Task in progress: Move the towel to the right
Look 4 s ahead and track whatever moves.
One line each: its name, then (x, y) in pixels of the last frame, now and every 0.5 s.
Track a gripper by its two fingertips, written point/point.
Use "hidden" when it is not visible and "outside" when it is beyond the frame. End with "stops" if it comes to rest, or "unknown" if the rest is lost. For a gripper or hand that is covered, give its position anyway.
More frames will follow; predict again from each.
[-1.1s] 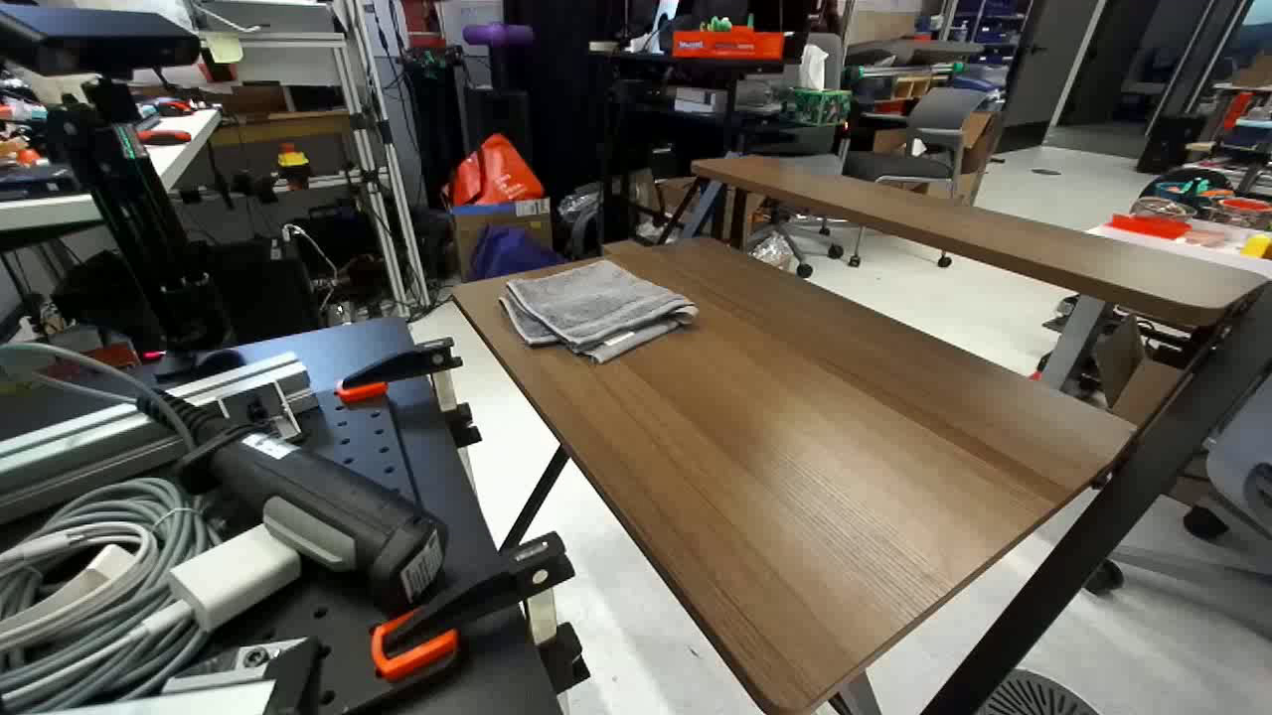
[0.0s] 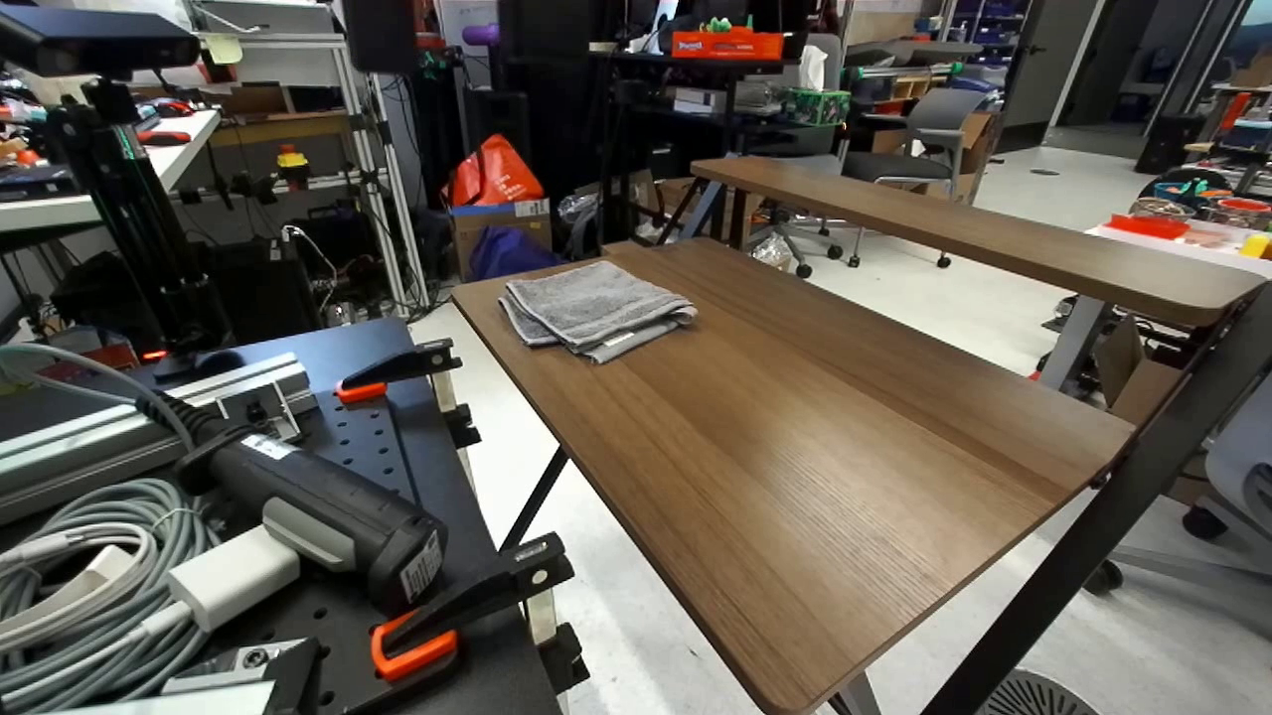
folded gray towel: (598, 310) (598, 310) (598, 310) (598, 310) (598, 310) (599, 311) (624, 316) (707, 347) (773, 379)
gripper: (544, 59)/(393, 72) (530, 154)/(409, 159) (503, 226)/(409, 229) (516, 269)/(434, 269) (563, 264)/(491, 263) (597, 284)/(534, 279) (629, 311)/(570, 305) (711, 337)/(650, 324) (817, 408)/(750, 375)

